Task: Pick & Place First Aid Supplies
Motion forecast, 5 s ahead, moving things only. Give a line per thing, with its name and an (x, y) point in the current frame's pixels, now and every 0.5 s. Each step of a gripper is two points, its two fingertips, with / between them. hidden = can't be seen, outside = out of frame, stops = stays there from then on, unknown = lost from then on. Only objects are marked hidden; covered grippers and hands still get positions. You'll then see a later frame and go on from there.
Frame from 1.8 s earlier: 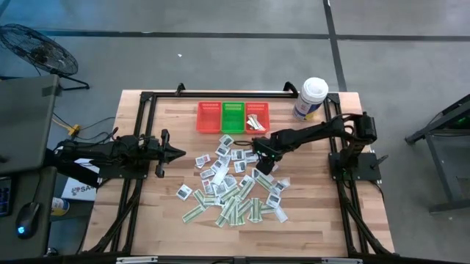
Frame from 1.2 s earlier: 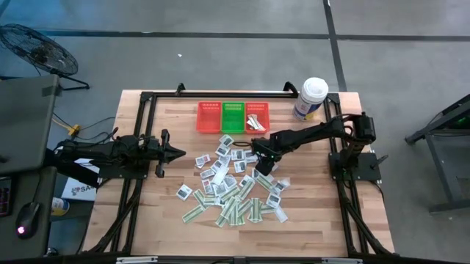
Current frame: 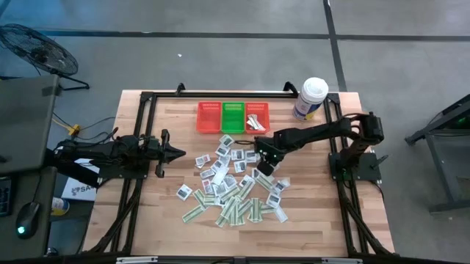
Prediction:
white bandage packet: (269, 161) (265, 140) (258, 124) (257, 130) (257, 133) (256, 133) hidden hidden hidden (253, 122) (253, 122)
robot's right gripper: (269, 161)/(269, 161) (263, 144)/(263, 144) (257, 128)/(257, 128) (256, 132)/(256, 132) (258, 150)/(258, 150) (254, 128)/(254, 128) (254, 122)/(255, 122) (254, 118)/(258, 117) (253, 129)/(258, 126) (260, 149)/(266, 146) (260, 150)/(268, 146)

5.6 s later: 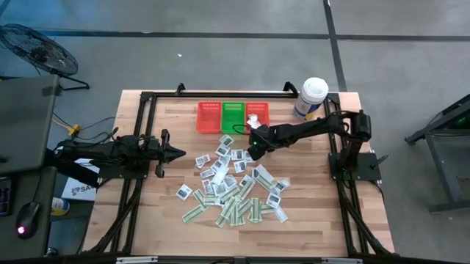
square wipe packet: hidden hidden hidden hidden (249, 137) (234, 121) hidden hidden hidden (233, 125) (233, 125)
robot's right gripper: (260, 149)/(268, 145) (263, 150)/(267, 148) (265, 155)/(265, 155) (264, 156)/(264, 156) (246, 141)/(246, 141) (232, 124)/(233, 124) (230, 120)/(231, 120) (232, 122)/(234, 121) (231, 126)/(235, 124) (242, 144)/(245, 140) (257, 164)/(260, 160)

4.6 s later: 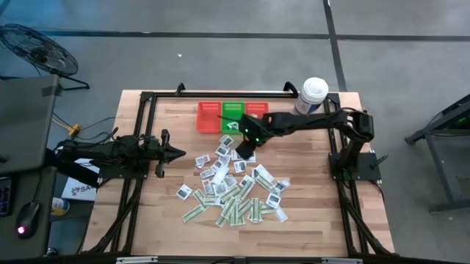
robot's right gripper: (244, 148)/(248, 145) (260, 167)/(263, 163) (266, 170)/(271, 167) (263, 174)/(268, 172) (262, 175)/(267, 173) (265, 175)/(266, 174) (263, 173)/(266, 171) (257, 166)/(263, 163) (254, 169)/(261, 165) (257, 169)/(260, 167) (258, 168)/(258, 168)

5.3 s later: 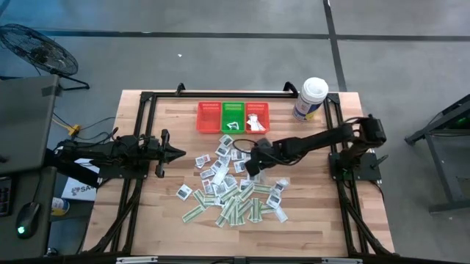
white bandage packet: (261, 167) (261, 166) (261, 166) (261, 166) (261, 166) (261, 166) hidden hidden hidden hidden (256, 123)
robot's right gripper: (257, 163)/(257, 163) (256, 153)/(256, 153) (260, 164)/(262, 162) (267, 171)/(263, 160) (264, 172)/(260, 161) (264, 174)/(261, 166) (263, 170)/(262, 167) (264, 165)/(264, 165) (261, 137)/(261, 137) (259, 123)/(259, 123) (258, 125)/(260, 119)

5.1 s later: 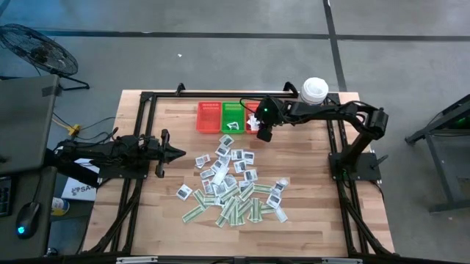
robot's right gripper: (258, 125)/(260, 118) (259, 132)/(264, 124) (265, 147)/(269, 139) (272, 169)/(276, 161) (281, 179)/(288, 173) (282, 186)/(289, 180) (280, 189)/(287, 184) (279, 188)/(285, 182) (279, 188)/(283, 184) (281, 187)/(281, 187) (278, 181)/(278, 181)

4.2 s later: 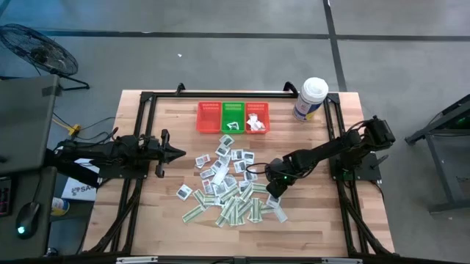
square wipe packet: hidden hidden hidden (258, 152) hidden hidden (234, 122) hidden hidden hidden (236, 122)
robot's right gripper: (279, 187)/(282, 185) (280, 185)/(280, 185) (275, 175)/(275, 175) (263, 151)/(263, 151) (245, 126)/(245, 126) (235, 114)/(235, 114) (237, 118)/(237, 118) (237, 121)/(239, 118) (234, 123)/(238, 117) (241, 143)/(243, 135) (257, 170)/(259, 162)

